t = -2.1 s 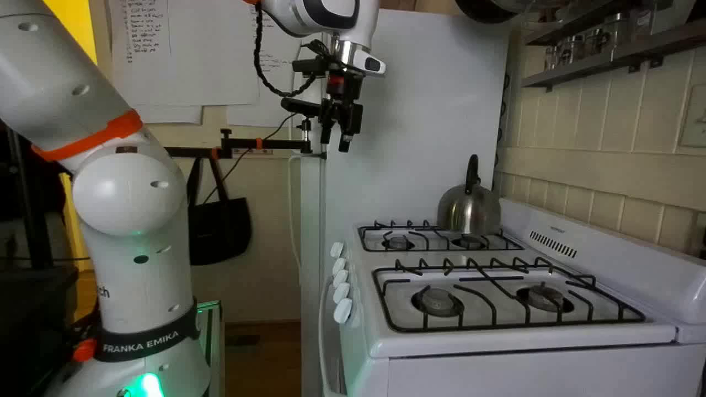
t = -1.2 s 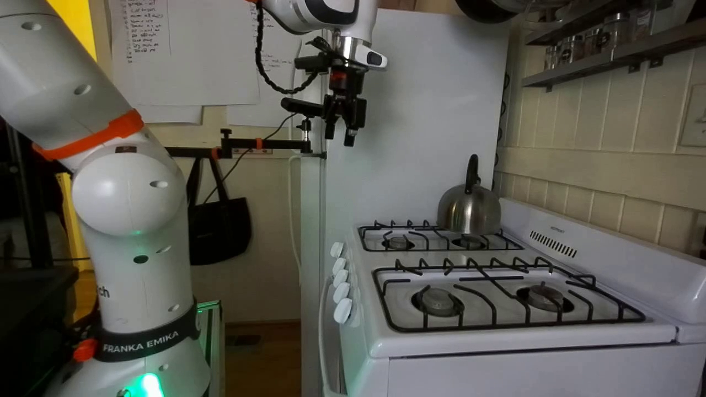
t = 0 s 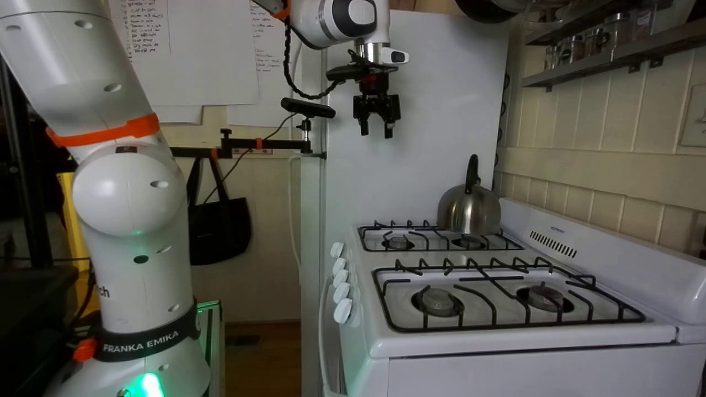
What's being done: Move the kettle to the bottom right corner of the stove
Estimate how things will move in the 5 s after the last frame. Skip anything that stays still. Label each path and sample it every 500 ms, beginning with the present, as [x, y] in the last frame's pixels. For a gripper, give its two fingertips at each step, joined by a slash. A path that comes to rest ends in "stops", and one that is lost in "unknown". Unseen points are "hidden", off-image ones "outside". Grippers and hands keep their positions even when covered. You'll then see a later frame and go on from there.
gripper: [389, 138]/[367, 136] [395, 135]/[373, 133] [415, 132]/[392, 132] [424, 137]/[402, 138] [425, 137]/[403, 137] [431, 145]/[410, 142] [451, 154]/[429, 150] [469, 152]/[446, 149] [477, 156]/[452, 153] [485, 161]/[460, 158] [487, 166]/[471, 165]

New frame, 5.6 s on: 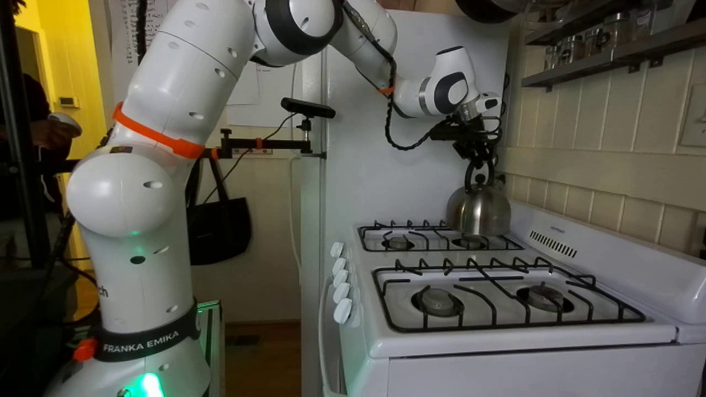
steel kettle with black handle: [479, 205] [478, 205] [466, 199] [453, 197] [443, 198] [434, 199] [422, 200] [414, 202] stops
gripper: [482, 168]/[479, 168] [482, 169]/[479, 169] [474, 163]/[471, 163] [461, 162]/[458, 161] [452, 160]/[449, 159] [436, 162]/[433, 162] [422, 164]/[420, 164] [413, 165]/[410, 165] [410, 166]/[407, 165] [418, 167]/[404, 163] [425, 162]/[397, 155]

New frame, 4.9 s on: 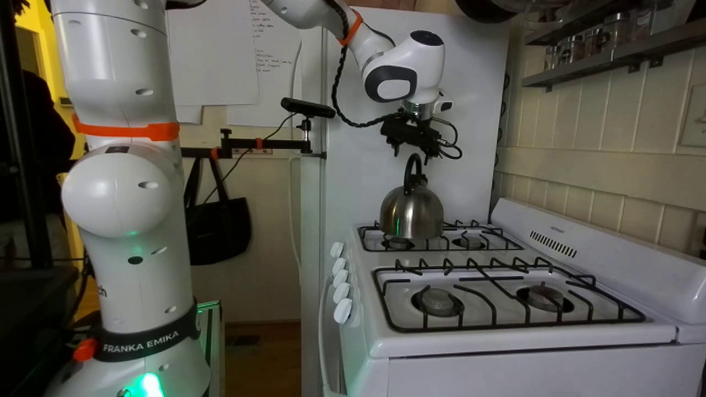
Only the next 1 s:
gripper: [424, 164]/[397, 156] [426, 154]/[398, 146] [433, 138]/[404, 132]

